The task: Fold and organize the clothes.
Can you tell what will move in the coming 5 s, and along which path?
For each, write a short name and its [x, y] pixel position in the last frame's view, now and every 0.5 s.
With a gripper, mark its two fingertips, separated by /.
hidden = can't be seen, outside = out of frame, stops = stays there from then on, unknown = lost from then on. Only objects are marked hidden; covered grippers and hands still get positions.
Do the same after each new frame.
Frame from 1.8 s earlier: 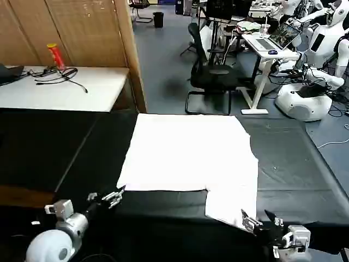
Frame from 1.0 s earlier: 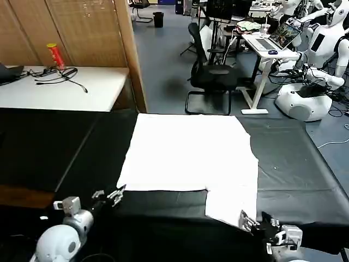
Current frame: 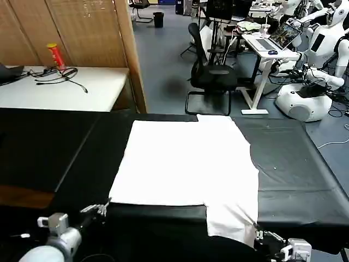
white T-shirt with logo: [188, 172] [187, 171] [186, 160] [185, 152] [186, 151] [186, 151] [186, 151] [186, 151] [184, 156] [180, 165] [177, 174]
left gripper: [110, 198]/[112, 198] [110, 191]/[112, 191] [114, 172]/[116, 172] [117, 157]/[119, 158] [115, 155]/[124, 155] [112, 161]/[128, 161] [109, 174]/[128, 175] [112, 174]/[124, 174] [110, 181]/[114, 181] [104, 195]/[107, 195] [92, 203]/[103, 204]
right gripper: [253, 223]/[255, 223] [251, 206]/[253, 206] [246, 176]/[249, 176] [244, 155]/[246, 155] [240, 156]/[247, 156] [238, 164]/[252, 163] [240, 178]/[261, 175] [244, 177]/[254, 176] [252, 185]/[255, 185] [252, 197]/[255, 197] [247, 206]/[255, 204]

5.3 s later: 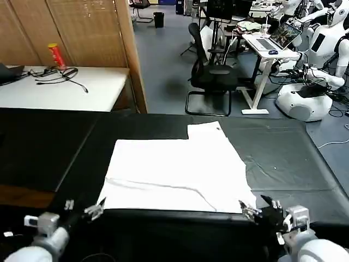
white T-shirt with logo: [177, 174] [177, 174] [177, 174] [177, 174] [177, 174] [176, 173] [176, 171] [176, 173] [176, 178] [176, 181] [176, 182]
left gripper: [75, 192]/[106, 197] [94, 148]/[115, 149] [109, 132]/[126, 135] [108, 138]/[123, 139] [115, 139]/[121, 140] [116, 139]/[118, 140] [112, 137]/[114, 138] [109, 141]/[111, 142] [107, 159]/[109, 159] [106, 173]/[108, 174] [101, 175]/[110, 177]
right gripper: [239, 200]/[261, 195] [240, 144]/[260, 140] [227, 130]/[243, 128] [216, 128]/[227, 123] [218, 130]/[223, 127] [222, 130]/[225, 128] [228, 128]/[230, 127] [234, 135]/[236, 134] [239, 157]/[241, 156] [241, 171]/[243, 170] [240, 173]/[246, 172]

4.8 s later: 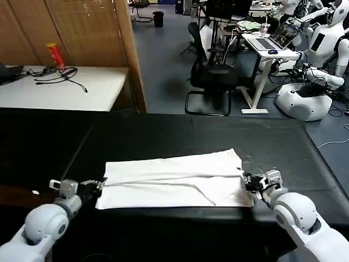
white T-shirt with logo: [176, 182] [176, 182] [176, 182] [176, 182] [177, 181] [178, 180] [180, 179] [181, 179] [181, 179] [181, 179] [151, 175]
left gripper: [105, 177]/[107, 178] [96, 172]/[113, 177] [98, 163]/[115, 166] [103, 159]/[115, 161] [106, 161]/[113, 162] [105, 158]/[116, 159] [104, 155]/[119, 157] [106, 159]/[120, 160] [111, 168]/[121, 167] [117, 172]/[119, 171] [88, 163]/[90, 162]
right gripper: [242, 174]/[244, 173] [237, 172]/[248, 169] [231, 160]/[244, 157] [226, 151]/[238, 149] [227, 152]/[238, 150] [230, 152]/[245, 150] [234, 152]/[252, 150] [238, 151]/[257, 149] [241, 150]/[261, 148] [243, 149]/[263, 146] [245, 149]/[267, 147]

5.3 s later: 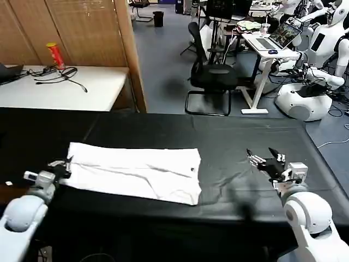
white T-shirt with logo: [134, 172] [145, 173] [156, 174] [160, 174] [160, 175] [160, 175] [160, 175] [160, 175] [162, 175] [149, 172] [107, 161]
left gripper: [70, 157]/[73, 156] [111, 158]/[114, 157] [152, 159]/[155, 158] [171, 160]/[179, 159] [177, 159]/[192, 160] [155, 157]/[173, 159] [127, 155]/[146, 158] [122, 162]/[139, 160] [128, 166]/[135, 165] [118, 160]/[120, 159] [83, 141]/[85, 140]
right gripper: [247, 149]/[269, 147] [251, 154]/[274, 152] [256, 158]/[278, 157] [246, 161]/[269, 159] [228, 162]/[249, 158] [211, 165]/[231, 159] [195, 169]/[213, 160] [202, 159]/[220, 154] [204, 156]/[222, 151] [206, 154]/[226, 150] [206, 153]/[226, 150]

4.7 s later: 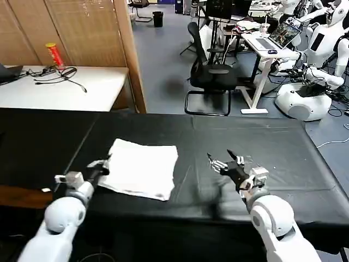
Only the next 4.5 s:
white T-shirt with logo: [140, 170] [86, 154] [107, 145] [138, 178] [138, 177] [151, 174] [164, 171] stops
left gripper: [109, 155]/[112, 154] [65, 131]/[68, 130] [111, 140]/[115, 141] [137, 147]/[161, 151] [132, 147]/[153, 157] [121, 150]/[144, 157] [110, 154]/[135, 157] [106, 160]/[133, 162] [100, 180]/[127, 183] [93, 200]/[122, 199]
right gripper: [207, 153]/[227, 150] [206, 153]/[225, 150] [207, 158]/[227, 155] [187, 175]/[204, 171] [159, 186]/[176, 182] [177, 177]/[191, 174] [195, 168]/[206, 165] [208, 171]/[228, 164] [225, 180]/[249, 175] [237, 206]/[264, 205]

